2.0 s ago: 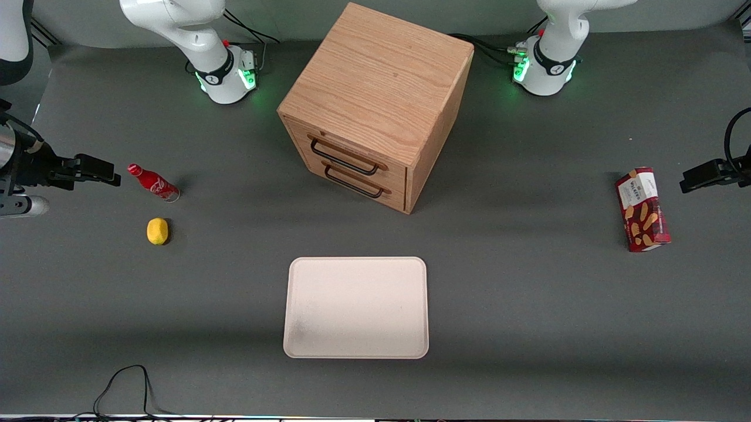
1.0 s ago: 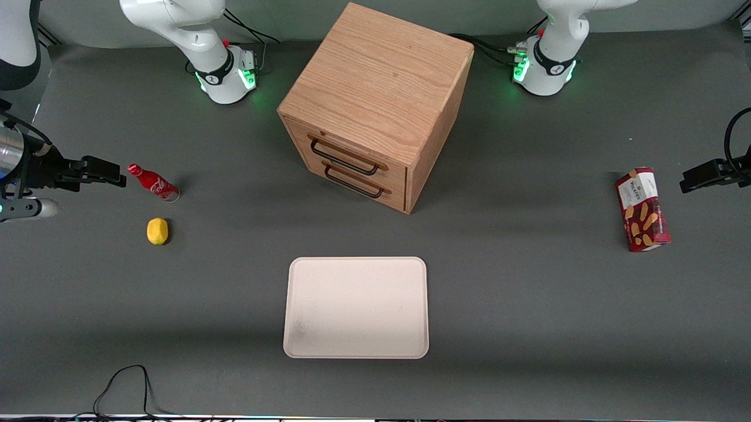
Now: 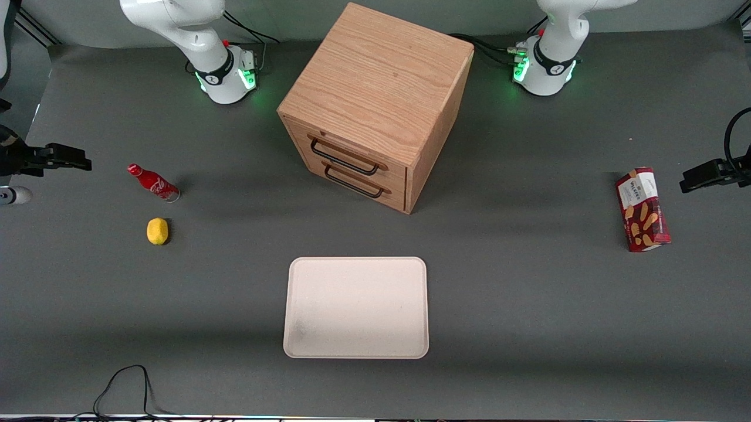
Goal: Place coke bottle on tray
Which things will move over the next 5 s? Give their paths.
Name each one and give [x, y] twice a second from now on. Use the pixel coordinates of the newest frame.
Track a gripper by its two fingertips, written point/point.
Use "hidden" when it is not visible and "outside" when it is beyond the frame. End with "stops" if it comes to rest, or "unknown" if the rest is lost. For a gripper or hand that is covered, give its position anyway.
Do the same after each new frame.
gripper: [44, 171]/[88, 165] [23, 148]/[66, 142] [36, 135]/[77, 128] [44, 124]/[84, 117] [64, 140]/[100, 134] [85, 157]/[120, 151] [105, 170]/[138, 163] [114, 176]/[146, 169] [123, 176]/[153, 169] [128, 176]/[145, 172] [128, 174]/[138, 172]

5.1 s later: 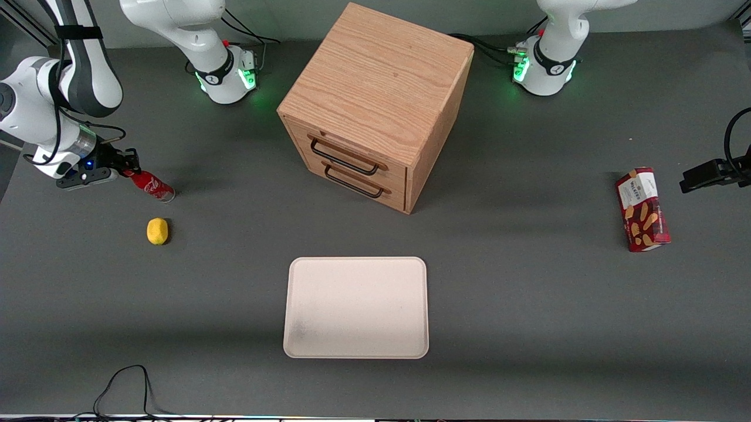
red coke bottle: [150, 184] [149, 185] [128, 181] [92, 170] [83, 180] [115, 216] [180, 265] [232, 296] [266, 317] [276, 320] [286, 323]
gripper: [128, 174]/[138, 172] [127, 174]/[138, 172] [104, 170]/[116, 168] [60, 156]/[74, 153] [35, 164]/[51, 161] [84, 210]/[99, 208] [156, 261]/[170, 259] [209, 293]/[222, 290] [245, 308]/[258, 307] [259, 312]/[272, 312] [270, 312]/[282, 312]

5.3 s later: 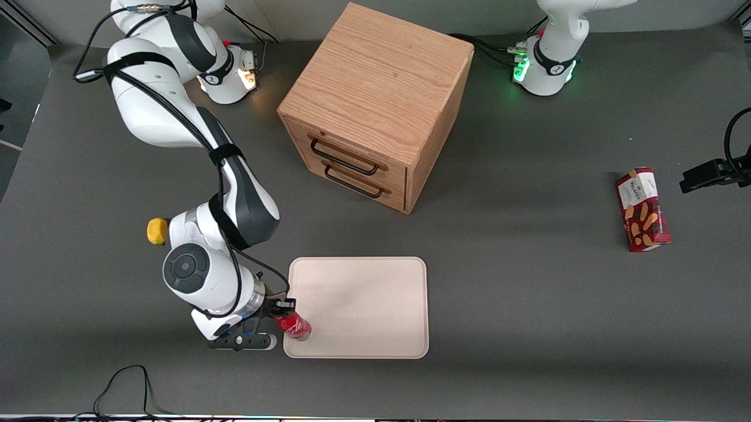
gripper: [275, 314]/[287, 314] [275, 317]/[288, 317] [260, 320]/[295, 321] [259, 320]/[295, 321] [259, 320]/[295, 321] [235, 303]/[272, 305] [190, 268]/[229, 267] [134, 222]/[173, 219] [106, 185]/[147, 182] [78, 181]/[121, 181] [78, 182]/[121, 181]

